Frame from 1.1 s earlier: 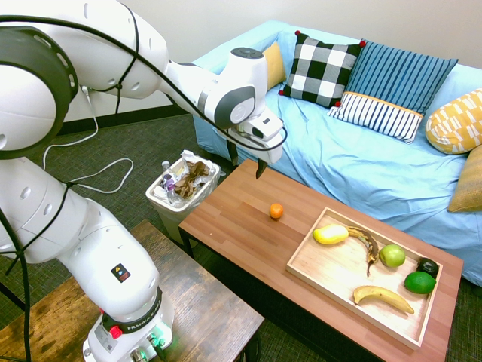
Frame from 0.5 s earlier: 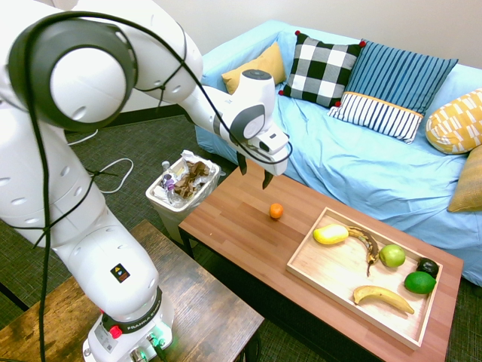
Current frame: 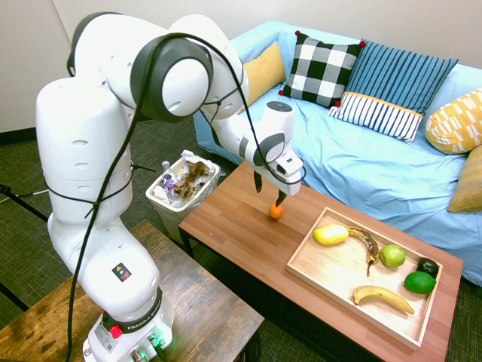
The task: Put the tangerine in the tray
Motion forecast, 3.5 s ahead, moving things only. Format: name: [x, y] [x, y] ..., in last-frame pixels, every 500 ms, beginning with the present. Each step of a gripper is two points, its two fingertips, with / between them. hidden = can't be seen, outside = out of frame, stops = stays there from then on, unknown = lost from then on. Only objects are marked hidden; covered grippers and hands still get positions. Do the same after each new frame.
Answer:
orange tangerine: [276, 211] [276, 211] [277, 209] [278, 207] [279, 205] [310, 207] [345, 250] [342, 262]
gripper: [278, 203]/[261, 190] [277, 212]/[262, 200] [282, 215]/[268, 202] [282, 217]/[270, 206] [281, 210]/[275, 203] [315, 211]/[308, 203] [347, 256]/[341, 245] [344, 267]/[338, 257]

